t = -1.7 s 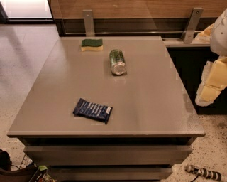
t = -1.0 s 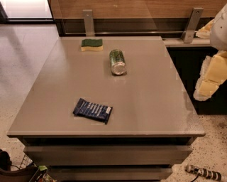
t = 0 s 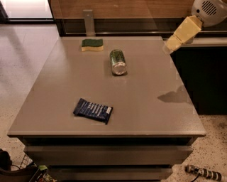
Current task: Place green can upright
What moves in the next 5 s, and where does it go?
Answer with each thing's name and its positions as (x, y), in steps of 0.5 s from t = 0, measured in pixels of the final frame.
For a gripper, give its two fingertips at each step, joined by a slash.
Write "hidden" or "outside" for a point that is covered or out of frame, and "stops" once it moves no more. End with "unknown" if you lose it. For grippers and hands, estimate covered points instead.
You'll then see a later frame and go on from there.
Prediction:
robot gripper: (165, 51)/(190, 21) (149, 41)/(186, 21) (133, 32)/(183, 21) (132, 32)/(182, 20) (124, 33)/(175, 20) (115, 38)/(163, 24) (110, 43)/(156, 30) (107, 48)/(151, 35) (106, 53)/(149, 39) (102, 57)/(145, 46) (100, 58)/(141, 49)

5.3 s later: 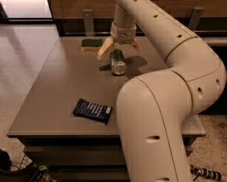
green can: (118, 62) (120, 61) (126, 59) (126, 55) (127, 51) (128, 44) (131, 29) (130, 27) (126, 28) (127, 38) (126, 43)
robot gripper: (99, 58)/(139, 51) (105, 62)/(140, 55) (116, 66)/(134, 59) (117, 63)/(135, 56) (118, 61)/(136, 52) (119, 53)/(135, 44) (120, 36)/(132, 28) (119, 32)/(127, 25) (116, 32)/(121, 25) (118, 44)/(122, 33) (118, 49)/(121, 38)

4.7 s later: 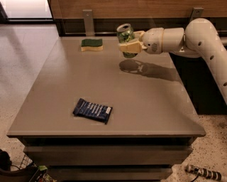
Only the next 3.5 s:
green can: (127, 41) (125, 44) (123, 47) (124, 49) (126, 51) stops
robot gripper: (119, 47)/(123, 36) (117, 50)/(121, 39) (115, 52)/(119, 43) (116, 54)/(120, 44) (118, 55)/(121, 46) (118, 56)/(122, 47) (118, 59)/(123, 46) (117, 62)/(123, 45)

